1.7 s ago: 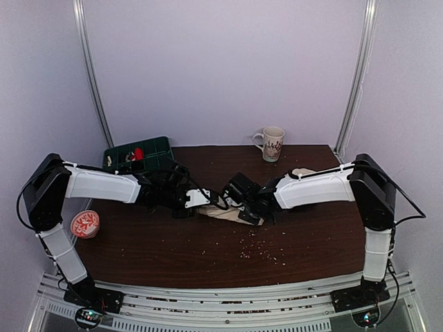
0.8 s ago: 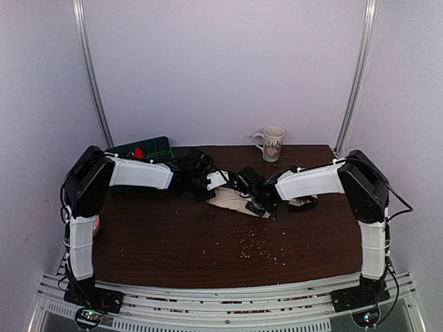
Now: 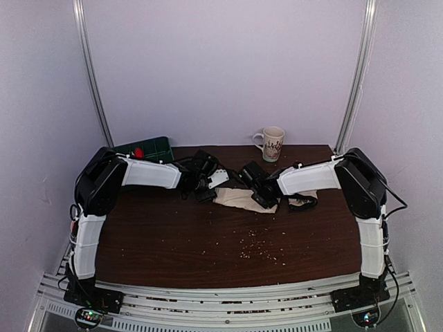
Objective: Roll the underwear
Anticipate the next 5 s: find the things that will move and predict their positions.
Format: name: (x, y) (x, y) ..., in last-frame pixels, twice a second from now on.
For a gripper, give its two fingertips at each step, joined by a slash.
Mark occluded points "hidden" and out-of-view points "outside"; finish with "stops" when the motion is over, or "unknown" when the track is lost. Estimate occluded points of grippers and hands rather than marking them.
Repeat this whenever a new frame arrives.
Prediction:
beige folded underwear: (248, 200) (248, 200) (248, 200) (241, 203) (233, 206) (232, 206) (232, 208) (231, 218) (228, 233) stops
robot's left gripper: (205, 178)/(211, 195) (192, 157)/(204, 179) (162, 180)/(175, 203) (155, 173)/(170, 195) (154, 173)/(170, 194) (156, 173)/(171, 195) (157, 175)/(172, 197) (158, 176)/(172, 198) (159, 179)/(173, 200) (163, 182)/(176, 205) (164, 183)/(176, 206)
robot's right gripper: (265, 195)/(277, 182) (259, 179)/(276, 165) (232, 189)/(248, 175) (225, 201)/(239, 185) (218, 201)/(238, 183) (249, 193)/(270, 175) (259, 202)/(277, 184) (254, 228)/(271, 206) (230, 233)/(250, 208) (215, 202)/(237, 185) (214, 202)/(236, 186)

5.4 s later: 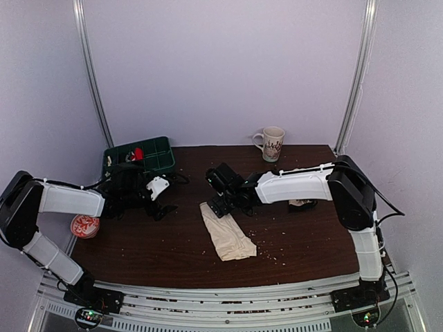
beige folded underwear: (228, 233) (228, 233) (228, 233) (225, 228) (221, 221) (221, 220) (221, 220) (221, 220) (220, 219) (220, 218) (219, 215)
robot's left gripper: (165, 183)/(177, 207) (167, 186)/(177, 209) (179, 182)/(189, 206) (201, 184)/(208, 209) (209, 169)/(216, 193) (196, 160)/(205, 189) (194, 199)/(197, 229) (182, 190)/(187, 220) (183, 193)/(189, 222) stops
robot's right gripper: (217, 204)/(238, 187) (230, 203)/(251, 187) (245, 219)/(267, 200) (270, 213)/(297, 198) (275, 206)/(303, 193) (257, 226)/(281, 204) (237, 259)/(242, 229) (242, 258)/(237, 229) (232, 248)/(228, 227) (225, 241)/(223, 234) (223, 239)/(223, 238)

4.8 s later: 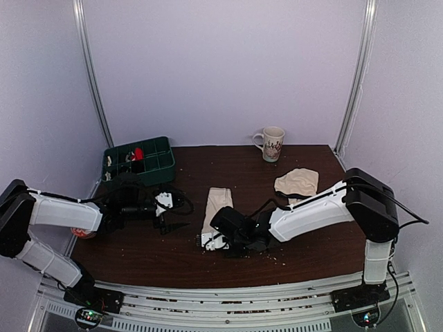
beige folded underwear: (219, 216) (219, 212) (220, 209) (221, 209) (223, 209) (224, 208) stops
robot's left gripper: (184, 193)/(189, 223) (187, 197)/(189, 228) (196, 209)/(195, 237) (210, 221)/(206, 244) (214, 220)/(213, 231) (220, 230)/(220, 232) (222, 231)/(222, 232) (219, 226)/(219, 227) stops
robot's right gripper: (224, 240)/(224, 239) (222, 232)/(222, 231) (224, 230)/(225, 229) (224, 230)/(225, 230) (225, 230)/(225, 229) (231, 229)/(235, 225) (248, 208)/(259, 198) (243, 221)/(252, 206) (236, 238)/(240, 223) (234, 239)/(235, 225) (232, 236)/(234, 223)

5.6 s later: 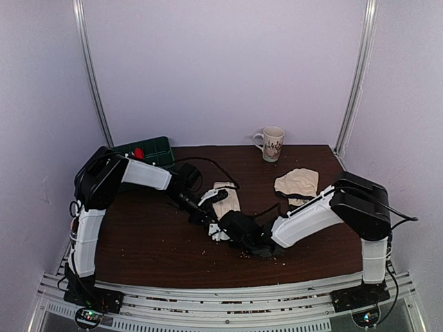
beige folded underwear: (226, 206) (225, 207) (223, 209) (222, 209) (221, 211) (220, 214) (220, 214) (222, 214) (226, 214) (229, 213) (229, 212)
robot's left gripper: (219, 227)/(219, 227) (215, 223)/(213, 232) (204, 213)/(204, 229) (199, 213)/(199, 231) (205, 219)/(204, 239) (207, 221)/(205, 240) (208, 224)/(207, 238) (212, 230)/(212, 231) (220, 231)/(220, 232) (223, 230)/(222, 230) (223, 229)/(223, 229)
robot's right gripper: (233, 227)/(234, 219) (229, 226)/(229, 225) (227, 229)/(227, 227) (226, 229)/(226, 228) (222, 237)/(222, 236) (221, 238)/(222, 237) (221, 238)/(222, 237) (222, 238)/(223, 237) (239, 238)/(244, 230) (260, 232)/(268, 221) (241, 248)/(246, 232)

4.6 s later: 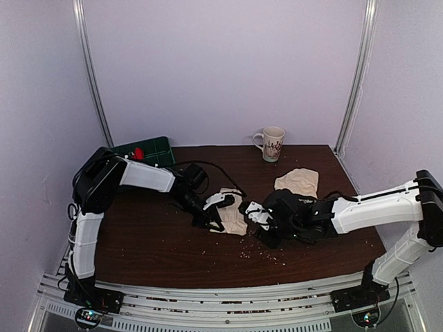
beige folded underwear: (230, 213) (229, 212) (228, 212) (228, 212) (226, 211) (224, 211) (222, 213) (218, 216) stops
robot's left gripper: (222, 229)/(222, 230) (223, 229)/(222, 229) (222, 229)/(222, 229) (222, 229)/(222, 229) (222, 229)/(222, 230) (217, 225)/(217, 230) (201, 210)/(203, 222) (197, 208)/(197, 223) (200, 224)/(198, 239) (205, 227)/(203, 242) (207, 229)/(206, 235)
robot's right gripper: (253, 235)/(261, 222) (239, 248)/(244, 232) (234, 244)/(235, 232) (237, 235)/(239, 223) (235, 227)/(237, 219) (230, 229)/(231, 227) (228, 232)/(228, 230) (223, 240)/(223, 239) stops

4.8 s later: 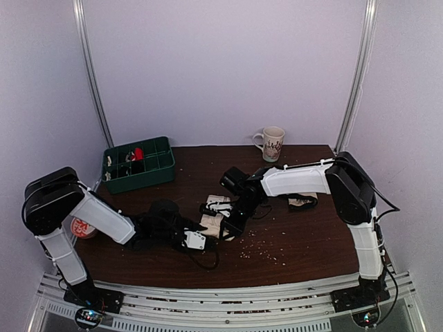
beige folded underwear: (217, 218) (222, 217) (233, 218) (238, 216) (237, 216) (237, 216) (237, 216) (236, 215) (232, 216) (230, 216) (227, 216)
robot's left gripper: (206, 228)/(204, 240) (211, 229)/(211, 231) (223, 233)/(222, 235) (225, 232)/(225, 233) (225, 231)/(225, 232) (225, 232)/(225, 233) (226, 232)/(225, 233) (225, 232)/(225, 233) (216, 227)/(214, 235) (206, 218)/(205, 228) (202, 217)/(201, 228)
robot's right gripper: (223, 240)/(223, 239) (226, 241)/(227, 239) (259, 239)/(268, 228) (263, 228)/(273, 216) (253, 250)/(259, 235) (240, 248)/(243, 233) (242, 238)/(244, 223) (241, 233)/(242, 229) (239, 234)/(240, 231) (239, 235)/(240, 232) (233, 235)/(234, 232)

